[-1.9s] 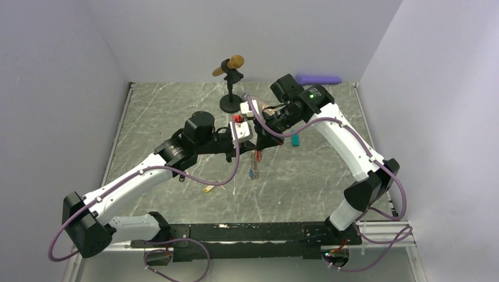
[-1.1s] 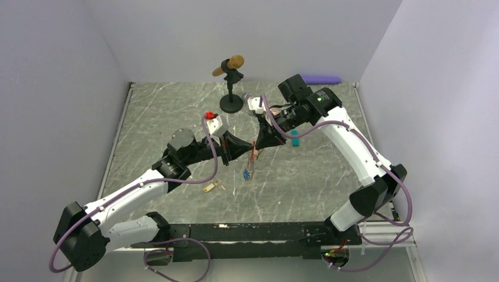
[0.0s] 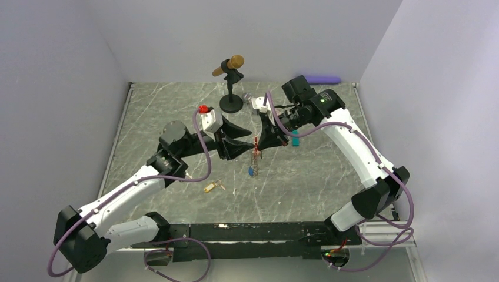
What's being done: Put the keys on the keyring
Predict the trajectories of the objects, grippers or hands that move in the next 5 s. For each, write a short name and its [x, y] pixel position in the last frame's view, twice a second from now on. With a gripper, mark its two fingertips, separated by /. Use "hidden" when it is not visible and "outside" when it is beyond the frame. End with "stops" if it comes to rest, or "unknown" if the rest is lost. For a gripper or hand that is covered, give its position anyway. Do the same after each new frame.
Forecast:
robot's left gripper: [251, 133]/[254, 145] [250, 137]/[251, 153] [254, 142]/[255, 153] [257, 143]/[257, 145] [258, 145]/[258, 145] [255, 147]/[255, 147] [254, 145]/[254, 145] [253, 138]/[253, 138] [253, 138]/[254, 139] [246, 130]/[251, 145] [255, 140]/[258, 156]

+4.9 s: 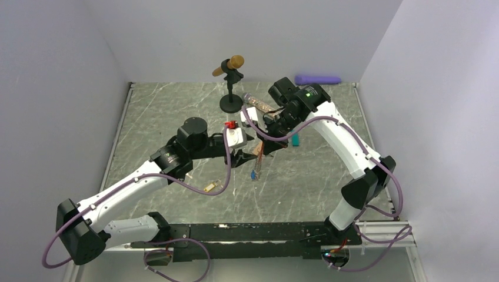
robot's left gripper: [254, 139]/[257, 156] [260, 144]/[261, 149] [262, 148]/[262, 148] [255, 147]/[255, 147] [254, 144]/[254, 144] [254, 140]/[254, 140] [253, 138]/[253, 138] [253, 137]/[253, 137] [254, 137]/[254, 137] [254, 139]/[254, 139] [244, 127]/[254, 150]
robot's right gripper: [264, 153]/[264, 153] [264, 152]/[264, 152] [264, 153]/[264, 153] [260, 151]/[260, 151] [257, 151]/[257, 151] [257, 149]/[257, 147] [256, 148]/[256, 145] [257, 147]/[256, 144] [256, 143]/[256, 142] [256, 144]/[256, 144] [261, 147]/[261, 147]

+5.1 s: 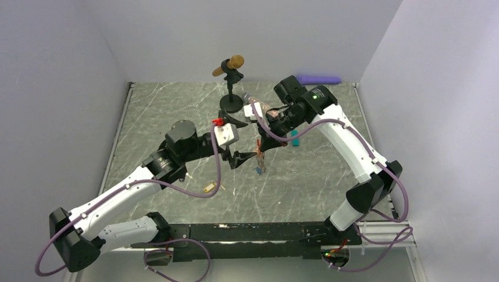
keyring with red handle, chain and blue-tagged key: [260, 157] [256, 160] [257, 159] [259, 158] [259, 157] [257, 154] [255, 151] [252, 153] stops
robot's left gripper: [248, 126]/[257, 152] [253, 142]/[257, 158] [257, 145]/[259, 154] [259, 147]/[259, 148] [251, 148]/[251, 148] [251, 140]/[251, 140] [252, 140]/[252, 140] stops
robot's right gripper: [261, 150]/[261, 150] [261, 149]/[261, 149] [260, 149]/[260, 149] [260, 149]/[260, 149] [258, 150]/[258, 149] [259, 148]/[258, 144] [258, 144]/[258, 139] [258, 142]/[258, 137] [257, 142]/[257, 142] stops

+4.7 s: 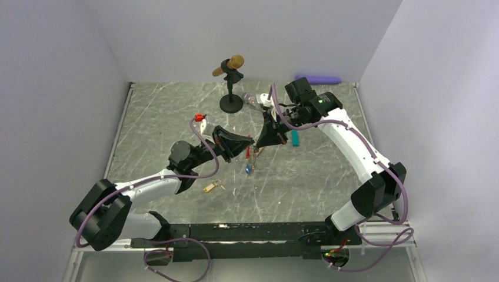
robot's left gripper: [254, 140]/[254, 140] [255, 139]/[255, 139] [255, 139]/[255, 139] [255, 139]/[257, 145] [252, 132]/[254, 145] [254, 140]/[255, 152] [256, 144]/[257, 150] [257, 144]/[258, 148] [259, 146]/[259, 146] [254, 147]/[254, 147] [255, 139]/[255, 139]

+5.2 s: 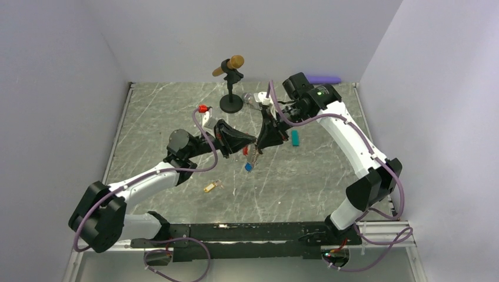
keyring with red handle, chain and blue-tagged key: [251, 154] [254, 152] [254, 152] [254, 152] [254, 153] [255, 156] [257, 157] [256, 156] [257, 155] [270, 154] [286, 153]
robot's left gripper: [256, 139]/[256, 139] [256, 140]/[256, 140] [256, 140]/[256, 140] [255, 140]/[255, 140] [254, 139]/[255, 142] [254, 140]/[255, 145] [256, 143]/[256, 145] [257, 142]/[257, 142] [257, 142]/[257, 142] [246, 130]/[250, 150] [200, 119]/[209, 133]
robot's right gripper: [258, 147]/[257, 144] [260, 145]/[258, 140] [256, 142]/[256, 141] [257, 141]/[257, 141] [258, 141]/[258, 141] [260, 143]/[260, 143] [260, 143]/[260, 143] [260, 148]/[258, 141] [258, 144]/[258, 143] [259, 144]/[259, 144] [290, 139]/[290, 139]

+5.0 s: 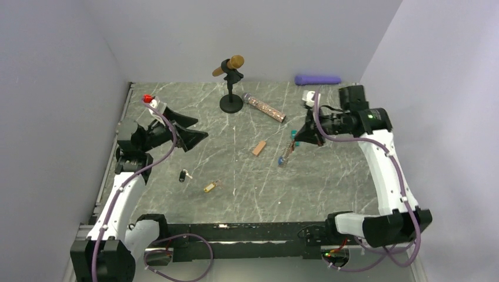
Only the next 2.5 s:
keyring with red handle, chain and blue-tagged key: [288, 153] [328, 152] [339, 148] [331, 142] stops
robot's left gripper: [198, 121]/[208, 133] [179, 129]/[198, 141] [181, 135]/[199, 146] [181, 135]/[199, 146] [173, 134]/[192, 140] [171, 137]/[191, 142]
robot's right gripper: [295, 138]/[295, 138] [343, 135]/[343, 135] [341, 130]/[341, 130] [322, 124]/[337, 117] [314, 119]/[330, 114] [309, 116]/[328, 111]

